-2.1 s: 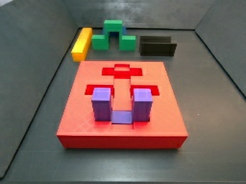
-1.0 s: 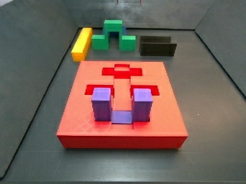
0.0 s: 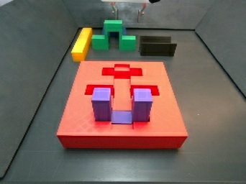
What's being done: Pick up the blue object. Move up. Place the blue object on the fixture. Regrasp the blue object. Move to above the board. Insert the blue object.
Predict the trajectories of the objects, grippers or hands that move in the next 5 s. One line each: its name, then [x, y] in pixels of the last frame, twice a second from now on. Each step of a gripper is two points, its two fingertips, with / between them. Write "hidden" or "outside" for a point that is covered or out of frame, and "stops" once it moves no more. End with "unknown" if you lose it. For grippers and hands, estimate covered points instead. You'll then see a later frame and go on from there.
blue U-shaped block: [114, 32] [114, 32] [114, 32] [114, 32] [114, 32] [114, 32] [113, 32] [111, 32] [111, 28] [113, 20] [125, 8]
gripper: [138, 20]/[117, 19] [137, 27]/[117, 26] [135, 33]/[115, 32] [133, 37]/[113, 36] [132, 38]/[113, 37] [126, 38]/[118, 38] [126, 38]/[117, 38] [124, 38]/[115, 37] [125, 34]/[116, 34] [126, 24]/[117, 24] [140, 8]/[130, 8]

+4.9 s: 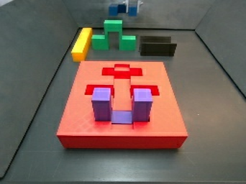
blue U-shaped block: [123, 9] [135, 2] [146, 4] [156, 6] [162, 14] [166, 20] [168, 27] [167, 32] [165, 34] [163, 36] [159, 39]
gripper: [137, 11]/[127, 11] outside outside outside [180, 6]/[168, 9] [184, 12]/[172, 15] [186, 19]/[174, 21] [185, 25]/[173, 27] [184, 28]/[172, 30] [181, 30]/[170, 32] [177, 35]/[165, 36]

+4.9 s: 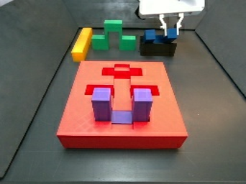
gripper: [177, 35]/[166, 36] [186, 31]/[161, 33] [194, 6]/[167, 9] outside outside outside outside outside outside outside/[183, 2] [207, 10]/[176, 11]

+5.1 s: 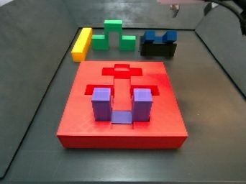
blue U-shaped block: [159, 40] [159, 40] [159, 40] [159, 40] [159, 40] [159, 40] [159, 40] [159, 39] [161, 38] [163, 36] [164, 36]
gripper: [205, 12]/[175, 13] [197, 18]/[169, 20] [191, 27]/[164, 29] [188, 33]/[162, 35] [188, 36]/[163, 37] [186, 36]/[162, 37] [184, 36]/[160, 37] [177, 36]/[166, 36] [178, 35]/[167, 36] [180, 34]/[169, 34] [181, 33]/[170, 34]

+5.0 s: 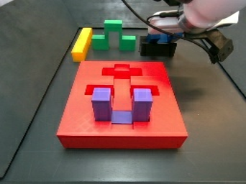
blue U-shaped block: [164, 36] [170, 0] hidden hidden hidden [113, 0] [133, 0] [155, 0] [155, 2] [147, 10] [140, 19]
gripper: [181, 33]/[170, 34] outside outside outside outside outside outside outside outside outside [167, 3]/[147, 4]

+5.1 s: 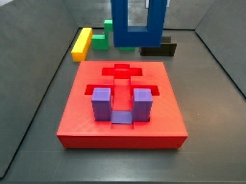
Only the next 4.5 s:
blue U-shaped block: [138, 21] [138, 29] [133, 35] [129, 42] [124, 50] [121, 54] [121, 55] [121, 55] [122, 55] [125, 56]
gripper: [166, 4]/[147, 5] [163, 16]/[145, 16] [159, 23]/[141, 23] [155, 32]/[138, 32] [147, 42]/[131, 41] [145, 46]/[129, 45] [145, 46]/[129, 46] [145, 47]/[129, 46] [144, 47]/[129, 46] [148, 49]/[133, 48]

